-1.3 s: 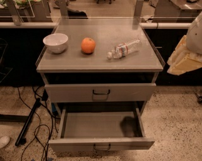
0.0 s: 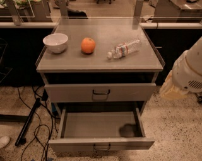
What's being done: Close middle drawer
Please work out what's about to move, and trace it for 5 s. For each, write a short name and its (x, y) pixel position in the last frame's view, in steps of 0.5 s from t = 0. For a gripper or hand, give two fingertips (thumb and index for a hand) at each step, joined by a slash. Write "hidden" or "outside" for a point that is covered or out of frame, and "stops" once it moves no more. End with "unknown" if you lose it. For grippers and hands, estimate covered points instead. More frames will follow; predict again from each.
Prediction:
robot gripper: (162, 96)/(160, 92) (159, 106)/(157, 102) (156, 115)/(154, 112) (148, 128)/(146, 125) (143, 134)/(142, 132) (141, 139)/(140, 136) (136, 145)/(135, 142) (133, 146)/(131, 144) (130, 148)/(129, 145) (128, 150)/(127, 148) (126, 150)/(124, 148)

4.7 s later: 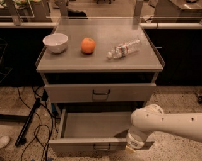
grey drawer with black handle: (101, 128) (101, 128) (101, 128) (101, 128) (101, 125) (101, 122) (101, 121) (101, 121) (101, 121) (101, 121) (101, 119)
robot gripper: (128, 151)/(126, 148) (125, 150)/(124, 147) (125, 151)/(123, 148) (124, 151)/(123, 149) (122, 144)/(120, 141) (119, 134)/(117, 132) (119, 133)/(117, 130) (126, 140)/(124, 138) (129, 148)/(128, 146) (126, 144)/(124, 141) (123, 138)/(121, 136)

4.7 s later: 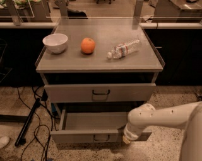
grey drawer with black handle: (101, 121) (101, 117) (101, 116) (101, 115) (101, 111) (101, 111) (101, 111) (101, 110) (101, 109) (101, 108) (101, 107)
robot gripper: (125, 142)/(123, 140) (122, 136)/(120, 134) (121, 134)/(119, 131) (121, 130)/(119, 128) (121, 122)/(119, 120) (122, 125)/(120, 122) (125, 132)/(123, 130) (124, 128)/(122, 126) (123, 125)/(121, 122) (122, 121)/(121, 119) (122, 119)/(121, 117)
human hand: outside outside outside outside outside outside (2, 148)/(5, 153) (4, 144)/(8, 148) (7, 140)/(11, 144) (9, 137)/(13, 141) outside

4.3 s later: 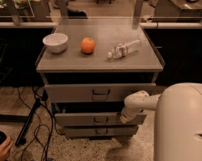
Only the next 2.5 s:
robot gripper: (122, 122)/(121, 119) (122, 120)/(121, 117) (122, 118)/(121, 115) (122, 117)/(120, 114) (126, 124)/(125, 121) (131, 130)/(129, 128)

